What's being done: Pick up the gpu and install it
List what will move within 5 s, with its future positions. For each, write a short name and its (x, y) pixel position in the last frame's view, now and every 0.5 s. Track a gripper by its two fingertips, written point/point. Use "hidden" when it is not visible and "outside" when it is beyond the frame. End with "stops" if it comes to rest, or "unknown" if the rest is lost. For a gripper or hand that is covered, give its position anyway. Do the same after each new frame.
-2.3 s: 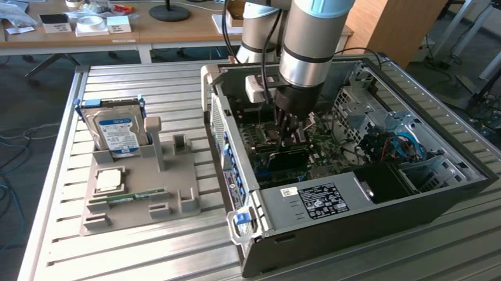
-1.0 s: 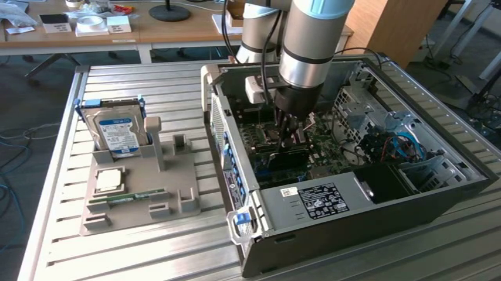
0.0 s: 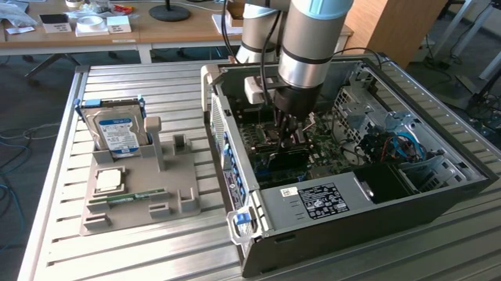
gripper: (282, 151)/(282, 151) (282, 151)/(282, 151) (282, 151)/(282, 151) (282, 151)/(282, 151) (282, 151)/(282, 151) (282, 150)/(282, 151) (283, 148)/(283, 148) (284, 143)/(284, 143) (286, 136)/(286, 137) (288, 130)/(288, 130) (288, 128)/(288, 129)

